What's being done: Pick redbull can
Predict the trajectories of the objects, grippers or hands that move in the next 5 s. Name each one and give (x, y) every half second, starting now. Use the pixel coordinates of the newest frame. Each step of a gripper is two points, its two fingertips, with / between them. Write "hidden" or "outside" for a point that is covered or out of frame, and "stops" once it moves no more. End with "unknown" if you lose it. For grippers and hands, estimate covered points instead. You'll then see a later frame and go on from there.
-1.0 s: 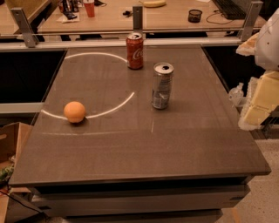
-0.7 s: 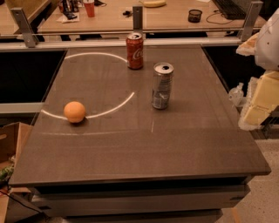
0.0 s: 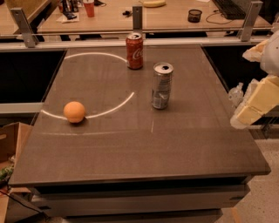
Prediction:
robot gripper: (235, 124)/(245, 55) (232, 124)/(249, 63) (231, 128)/(248, 70) (220, 127)/(241, 73) (208, 126)/(234, 76) (195, 124)/(224, 78) (179, 119)/(210, 78) (166, 116)/(196, 78) (157, 116)/(184, 76) (151, 110)/(175, 73) (147, 101)/(166, 70)

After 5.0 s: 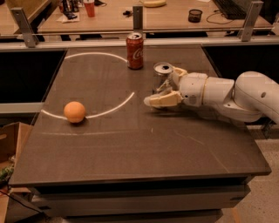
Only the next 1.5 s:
silver Red Bull can: (162, 86) (163, 79) (163, 72) (163, 65)
robot gripper: (147, 101)/(166, 70) (148, 88)/(156, 72) (148, 79)/(153, 68) (148, 73)/(152, 63)

